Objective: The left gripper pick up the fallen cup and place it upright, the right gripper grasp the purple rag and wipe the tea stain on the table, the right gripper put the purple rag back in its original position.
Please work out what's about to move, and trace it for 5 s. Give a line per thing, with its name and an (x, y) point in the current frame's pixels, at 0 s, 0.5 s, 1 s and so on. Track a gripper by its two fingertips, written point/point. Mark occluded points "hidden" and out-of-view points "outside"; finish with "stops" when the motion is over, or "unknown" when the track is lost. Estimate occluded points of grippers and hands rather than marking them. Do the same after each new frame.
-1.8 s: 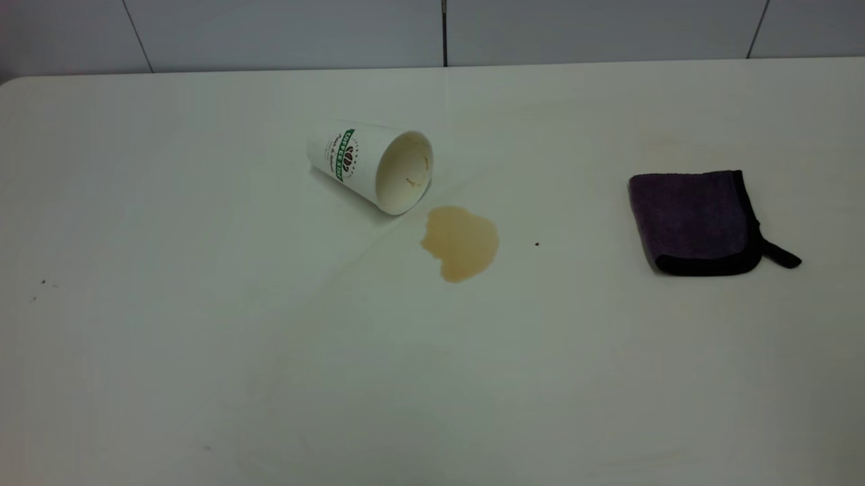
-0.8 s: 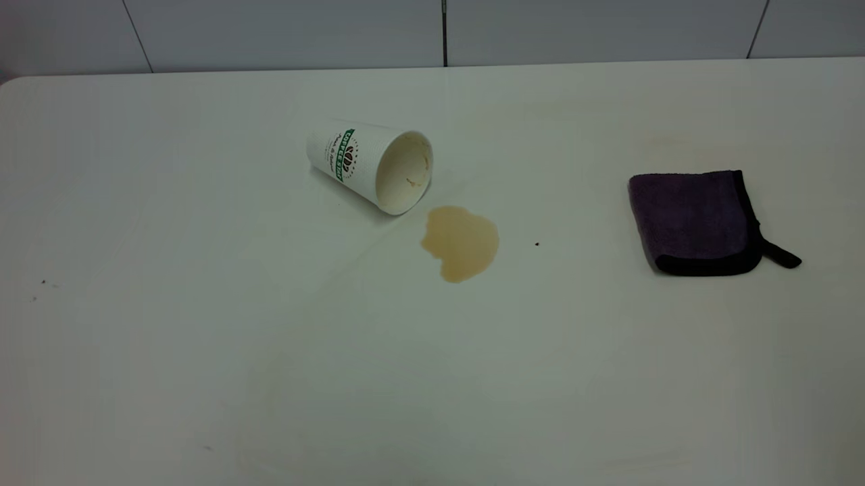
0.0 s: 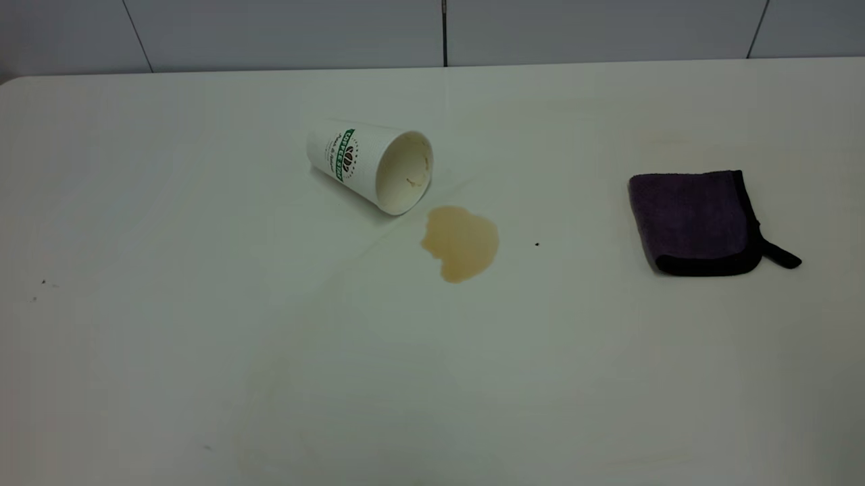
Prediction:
white paper cup: (372, 167) (372, 167) (372, 167) (372, 167) (372, 167) (372, 167) (372, 167) (372, 167) (348, 154) (308, 118) (310, 131)
robot's left gripper: outside outside outside (273, 90)/(320, 108) (402, 97)/(438, 131) (398, 107)/(430, 141) (386, 114)/(416, 146) (361, 125)/(389, 156) (329, 117)/(329, 117) (267, 62)/(267, 62) (279, 119)/(279, 119)

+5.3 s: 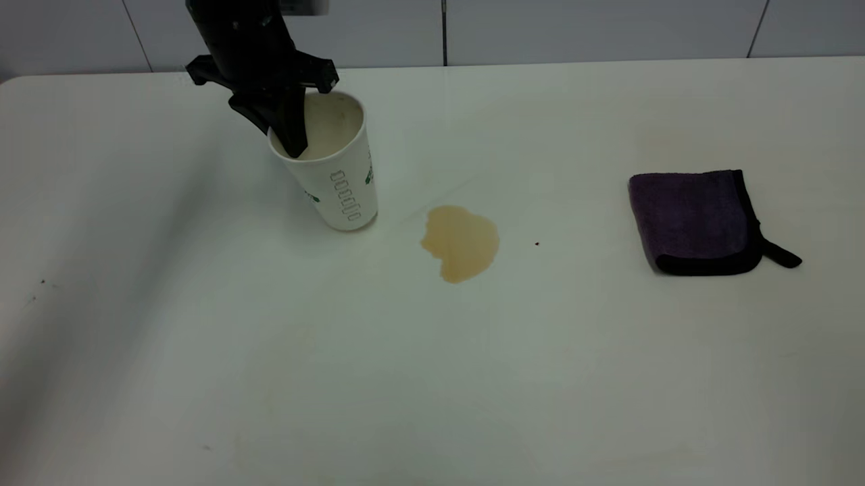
white paper cup: (326, 158) (338, 162) (346, 165) stops
robot's left gripper: (293, 149)/(293, 149) (308, 152)/(311, 152) (303, 145)/(322, 148) (310, 71)/(344, 76) outside outside outside outside outside outside outside

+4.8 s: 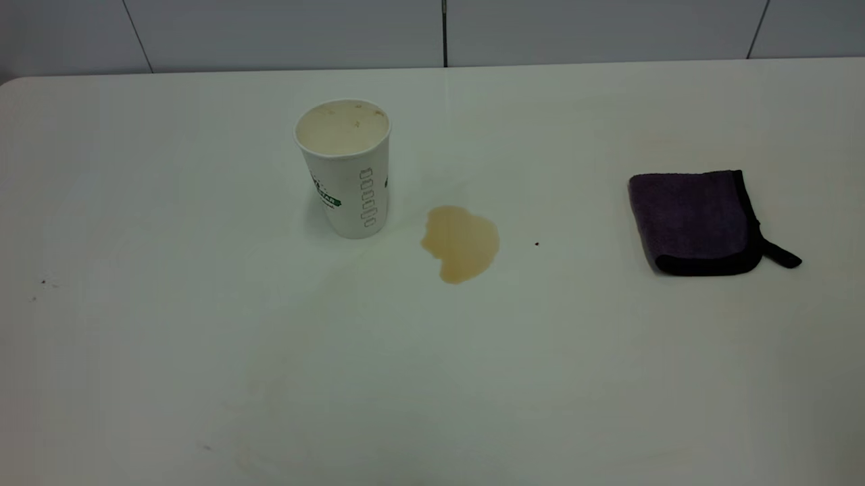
purple rag with black trim: (699, 224) (699, 224) (699, 224) (699, 224) (699, 224) (699, 224) (699, 224) (699, 224) (696, 223) (668, 214) (549, 216)
robot's right gripper: outside outside outside outside outside (837, 115)/outside (656, 167)/(701, 149) (640, 224)/(676, 202) (646, 239)/(684, 219) (650, 228)/(655, 226) (508, 214)/(512, 211)

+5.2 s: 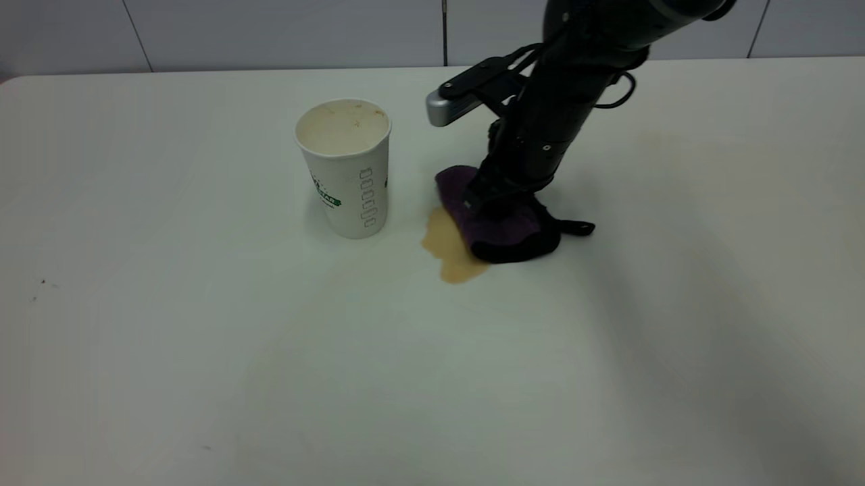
white paper cup: (346, 165) (346, 165) (346, 165) (346, 165) (346, 165) (346, 165) (341, 166) (327, 166) stops
purple rag with black trim: (500, 217) (456, 256) (461, 255) (466, 254) (472, 252) (478, 239) (446, 251) (439, 247) (421, 268) (400, 296) (456, 279)
robot's right gripper: (465, 225)/(469, 222) (420, 272)/(423, 269) (392, 317)/(395, 314) (354, 343)/(357, 339) (436, 264)/(439, 261) (453, 231)/(456, 228) (406, 252)/(410, 249) (391, 254)/(395, 251) (431, 237)/(435, 235) (291, 346)/(295, 342) (431, 265)/(435, 261)

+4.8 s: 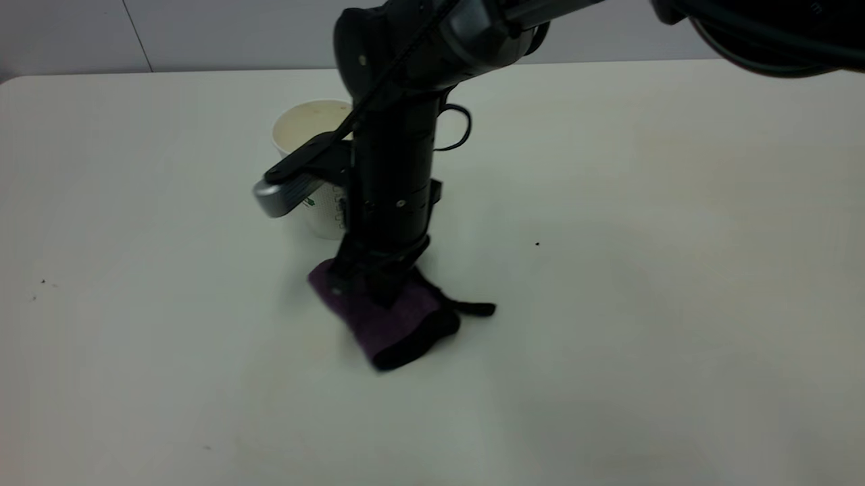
purple rag with black trim: (388, 313) (558, 229) (623, 211) (661, 210) (689, 209) stops
robot's right gripper: (341, 325)/(345, 321) (525, 229)/(529, 226) (589, 212)/(593, 209) (657, 208)/(667, 205) (639, 175)/(686, 166) (719, 3)/outside outside outside outside outside outside

